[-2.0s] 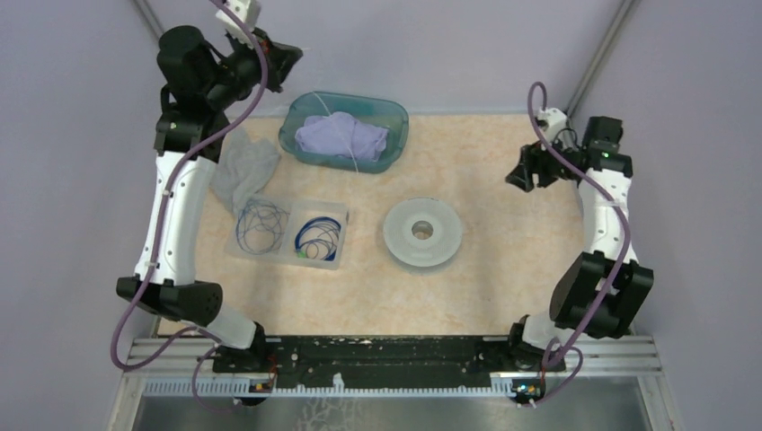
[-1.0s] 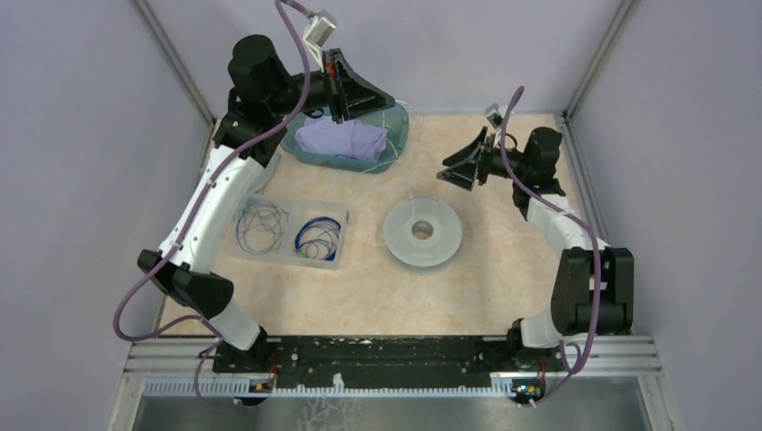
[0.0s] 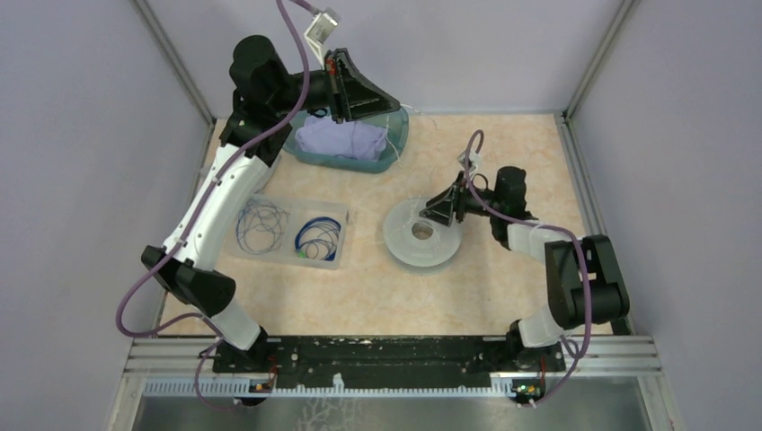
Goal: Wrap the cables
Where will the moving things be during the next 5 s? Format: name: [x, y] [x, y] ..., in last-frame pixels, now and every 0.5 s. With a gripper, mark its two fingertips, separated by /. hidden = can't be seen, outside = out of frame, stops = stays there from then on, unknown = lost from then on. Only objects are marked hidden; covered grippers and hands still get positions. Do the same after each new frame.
thin white cable: [404, 176] [404, 176] [405, 181] [405, 181] [405, 181] [405, 181] [405, 181] [405, 181] [401, 140] [397, 94] [399, 119]
robot's left gripper: [399, 104]/[399, 104] [399, 105]/[399, 105] [399, 105]/[399, 105] [399, 106]/[399, 106] [399, 106]/[399, 106] [399, 106]/[399, 106] [400, 107]/[400, 107] [399, 108]/[399, 108] [373, 90]/[373, 90] [356, 59]/[356, 59] [366, 140]/[372, 146]
robot's right gripper: [419, 212]/[425, 204] [415, 215]/[420, 207] [408, 228]/[411, 223] [409, 233]/[412, 227] [410, 228]/[414, 221] [411, 226]/[417, 220] [408, 232]/[413, 224] [408, 228]/[408, 228] [455, 164]/[455, 164] [476, 115]/[476, 115] [470, 131]/[471, 131]

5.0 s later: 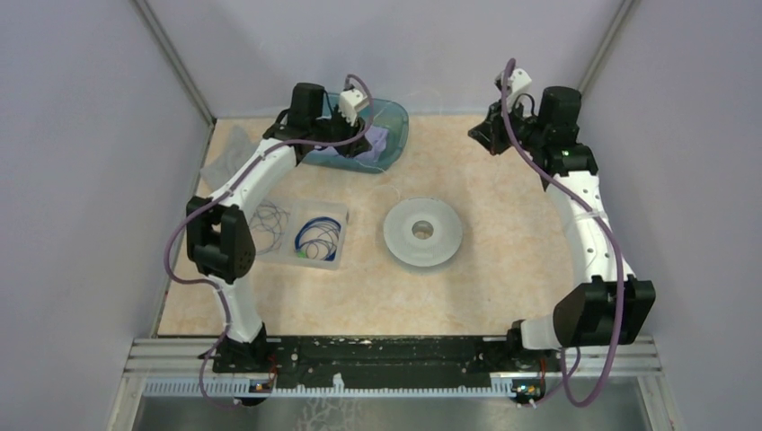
thin white cable: [399, 121] [385, 170] [381, 181] [381, 183] [381, 184] [380, 183] [363, 151] [337, 128] stops
robot's left gripper: [366, 139]/[372, 147] [370, 112]/[378, 145] [402, 156]/[403, 176] [404, 174]/[405, 180] [402, 177]/[402, 185] [402, 181]/[402, 181] [375, 157]/[375, 157] [333, 128]/[333, 128] stops
robot's right gripper: [469, 132]/[469, 132] [430, 164]/[431, 163] [416, 170]/[416, 169] [415, 169]/[415, 168] [416, 171]/[416, 170] [417, 173]/[418, 173] [422, 183]/[437, 164] [408, 237]/[420, 211] [404, 259]/[416, 233] [410, 268]/[420, 240] [410, 267]/[418, 242]

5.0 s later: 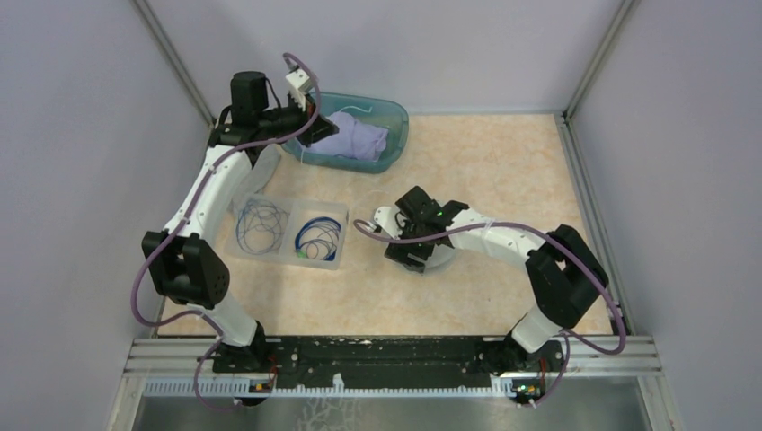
grey plastic spool: [423, 235] [436, 236] [436, 226] [418, 219] [405, 214] [401, 221] [395, 228] [399, 221] [403, 214] [397, 217] [373, 236]
robot's left gripper: [339, 129]/[339, 129] [325, 99]/[325, 99] [333, 75]/[333, 75] [324, 62]/[324, 62] [296, 6]/[296, 6] [341, 83]/[341, 83] [340, 84]/[340, 84] [341, 84]/[341, 84] [345, 96]/[345, 96] [350, 108]/[350, 108] [350, 105]/[350, 105]
robot's right gripper: [410, 266]/[417, 242] [428, 261]/[433, 235] [423, 248]/[431, 225] [396, 232]/[401, 214] [400, 235]/[407, 216] [397, 240]/[404, 222] [387, 245]/[391, 233] [375, 270]/[374, 256] [387, 241]/[393, 227] [392, 228]/[397, 214] [376, 240]/[374, 234]

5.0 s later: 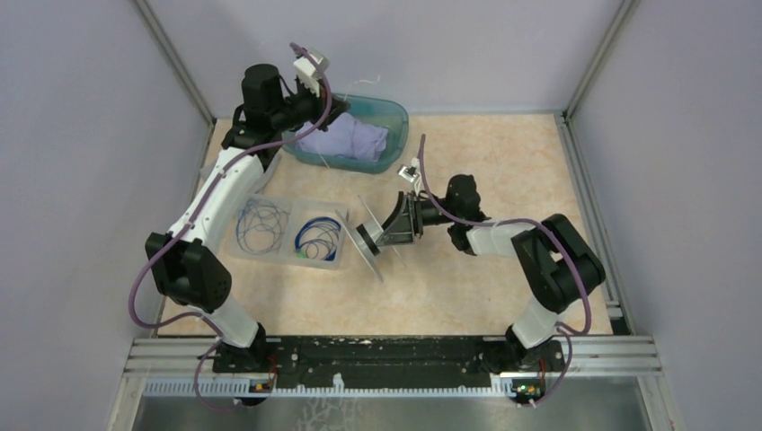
grey plastic spool: [373, 236] [373, 236] [374, 236] [377, 233] [380, 230] [382, 226] [386, 223] [391, 220] [394, 221] [398, 224] [406, 225]
thin white cable: [335, 130] [338, 138] [339, 138] [341, 141] [343, 141] [344, 142] [347, 143] [349, 144] [353, 145] [355, 146] [353, 155]
robot's left gripper: [350, 105]/[350, 105] [350, 115]/[350, 115] [351, 114]/[351, 114] [354, 117]/[354, 117] [355, 118]/[355, 118] [357, 119]/[357, 119] [357, 120]/[357, 120] [355, 123]/[355, 123] [353, 125]/[353, 125] [353, 130]/[353, 130] [350, 140]/[350, 140]
robot's right gripper: [376, 240]/[374, 234] [374, 239]/[375, 233] [374, 241]/[377, 235] [377, 236]/[381, 230] [382, 237]/[387, 229] [389, 229]/[394, 220] [394, 227]/[401, 216] [401, 223]/[409, 212] [408, 215]/[415, 206] [414, 212]/[418, 207] [415, 211]/[419, 203]

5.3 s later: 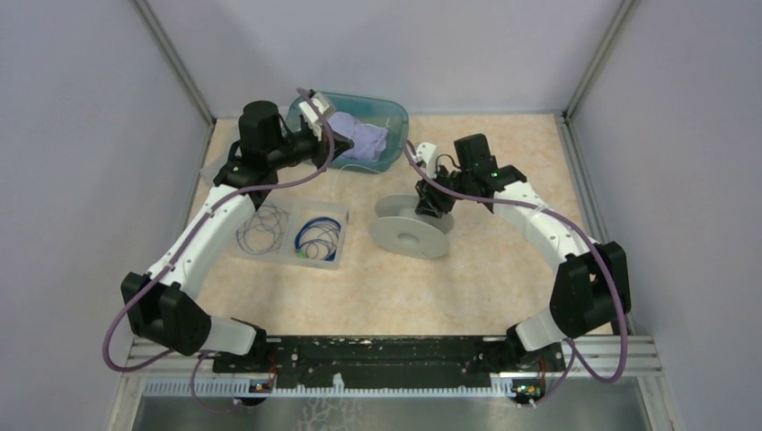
grey plastic spool: [411, 226] [424, 229] [432, 232] [426, 236] [418, 239] [412, 241] [412, 241] [413, 241] [405, 240] [402, 239] [406, 233]
thin white cable: [352, 161] [361, 163] [367, 166] [366, 176] [366, 190] [367, 203] [372, 210] [381, 216] [380, 219] [381, 216] [388, 207]
robot's left gripper: [354, 143]/[354, 143] [356, 145]/[356, 145] [355, 157]/[355, 157] [351, 172]/[351, 172] [353, 191]/[353, 191] [354, 194]/[354, 194] [361, 206]/[361, 206] [363, 216]/[363, 216] [364, 219]/[364, 219] [370, 213]/[370, 213] [375, 203]/[375, 203]
robot's right gripper: [416, 211]/[421, 201] [418, 211]/[422, 202] [422, 209]/[423, 206] [411, 210]/[411, 209] [399, 214]/[401, 209] [407, 223]/[413, 204] [423, 222]/[425, 217] [419, 218]/[419, 217] [411, 218]/[411, 217] [409, 216]/[410, 215] [416, 211]/[416, 210]

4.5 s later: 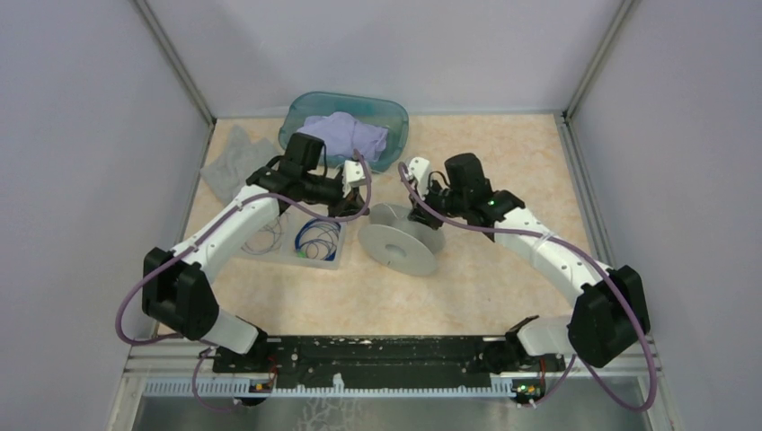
thin white cable: [381, 215] [388, 206] [390, 204] [391, 204] [392, 203] [393, 203] [397, 208] [401, 214] stops
robot's left gripper: [370, 212]/[370, 212] [375, 203]/[375, 203] [374, 198]/[374, 198] [373, 197]/[373, 197] [373, 193]/[373, 193] [374, 193]/[374, 193] [383, 199]/[383, 199] [394, 201]/[394, 201] [396, 204]/[396, 204] [384, 214]/[384, 214] [382, 214]/[382, 214]
robot's right gripper: [409, 216]/[409, 215] [416, 211]/[416, 210] [416, 211]/[419, 208] [418, 210]/[419, 208] [418, 209]/[420, 208] [417, 216]/[432, 200] [435, 226]/[439, 221] [433, 223]/[434, 222] stops

